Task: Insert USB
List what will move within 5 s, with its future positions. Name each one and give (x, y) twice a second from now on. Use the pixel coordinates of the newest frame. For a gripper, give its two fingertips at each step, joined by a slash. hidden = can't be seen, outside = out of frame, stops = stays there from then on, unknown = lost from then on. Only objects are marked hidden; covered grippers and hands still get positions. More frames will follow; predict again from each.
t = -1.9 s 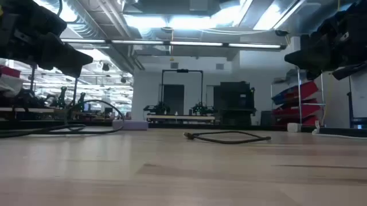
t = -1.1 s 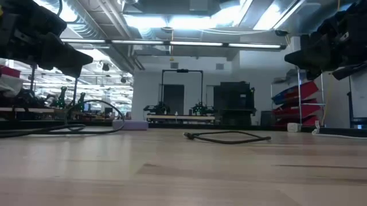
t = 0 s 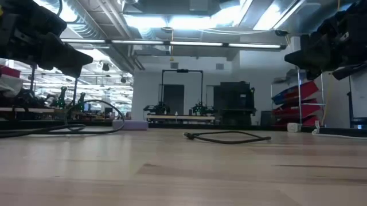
robot's right gripper: (286, 59)/(286, 59) (286, 59)/(286, 59) (286, 59)/(286, 59) (287, 44)/(287, 44) (280, 52)/(280, 52) (279, 44)/(285, 46) (270, 55)/(279, 51) (271, 77)/(281, 76) (275, 106)/(287, 105) (273, 110)/(287, 110) (283, 123)/(296, 119)

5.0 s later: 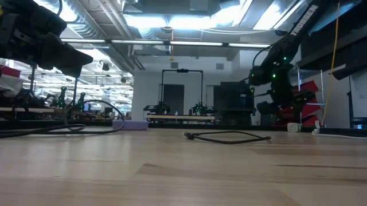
green and white USB charger: (294, 128) (294, 128) (293, 127) (292, 127) (292, 127) (293, 127) (289, 127) (285, 127) (285, 127) (282, 127) (273, 128)
robot's right gripper: (283, 123)/(296, 119) (284, 125)/(295, 121) (283, 126)/(293, 123) (270, 108)/(278, 106) (287, 114)/(294, 110) (291, 120)/(297, 117) (292, 123)/(294, 122) (271, 112)/(273, 111) (283, 114)/(288, 111) (286, 122)/(290, 119) (273, 122)/(276, 120)

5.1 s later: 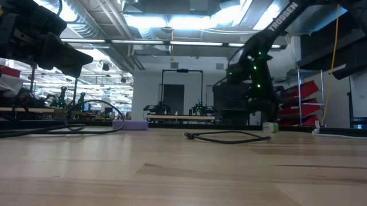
green and white USB charger: (271, 128) (254, 128) (252, 128) (252, 128) (252, 128) (253, 129) (245, 126) (235, 122) (238, 123) (238, 125) (237, 127)
robot's right gripper: (271, 122)/(273, 120) (261, 118)/(261, 116) (279, 109)/(271, 108) (264, 112)/(250, 110) (258, 117)/(240, 116) (264, 129)/(248, 127) (248, 126)/(242, 124) (231, 119)/(234, 120) (239, 121)/(244, 121) (237, 121)/(243, 121) (254, 115)/(260, 111)

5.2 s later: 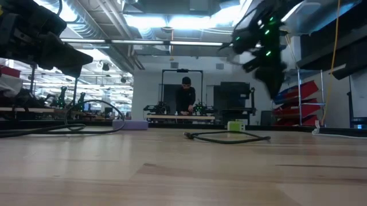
white USB cable: (342, 135) (342, 135) (342, 135) (342, 135) (342, 135) (342, 135) (333, 129) (320, 119) (316, 111) (314, 110) (304, 116)
robot's right gripper: (274, 98)/(278, 94) (317, 103)/(308, 101) (320, 117)/(311, 116) (320, 127)/(310, 126) (322, 130)/(313, 129) (320, 133)/(312, 131) (312, 128)/(312, 128) (266, 96)/(266, 96) (239, 33)/(239, 33) (228, 28)/(228, 28) (235, 32)/(235, 32)

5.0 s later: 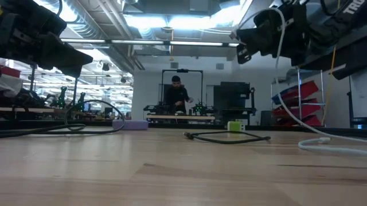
robot's left gripper: (92, 61)/(92, 61) (95, 47)/(95, 47) (101, 36)/(100, 36) (126, 29)/(127, 26) (178, 58)/(182, 57) (221, 90)/(223, 92) (235, 106)/(234, 110) (232, 118)/(231, 120) (233, 117)/(233, 120) (230, 121)/(229, 123) (238, 118)/(237, 121)
robot's right gripper: (235, 32)/(235, 32) (234, 50)/(233, 50) (231, 74)/(231, 74) (230, 57)/(230, 57) (232, 74)/(232, 74) (243, 71)/(243, 71) (249, 69)/(249, 69) stops

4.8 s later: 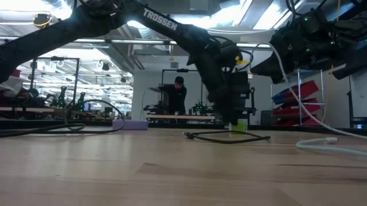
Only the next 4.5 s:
green and white USB charger: (237, 127) (239, 127) (239, 127) (239, 127) (239, 127) (240, 127) (240, 127) (236, 102) (228, 60) (220, 18)
white USB cable: (310, 117) (310, 118) (310, 119) (310, 118) (310, 119) (310, 120) (311, 119) (318, 118) (329, 116) (341, 115)
robot's left gripper: (236, 119)/(235, 122) (239, 119)/(238, 121) (240, 118)/(239, 120) (237, 119)/(236, 121) (238, 119)/(237, 121) (239, 119)/(238, 121) (238, 130)/(236, 133) (242, 128)/(241, 131) (241, 126)/(240, 127) (223, 38)/(213, 31)
robot's right gripper: (250, 71)/(250, 71) (251, 71)/(251, 71) (252, 72)/(252, 72) (251, 71)/(251, 71) (253, 73)/(253, 73) (254, 75)/(254, 75) (255, 73)/(255, 73) (255, 71)/(255, 71) (261, 59)/(261, 59) outside

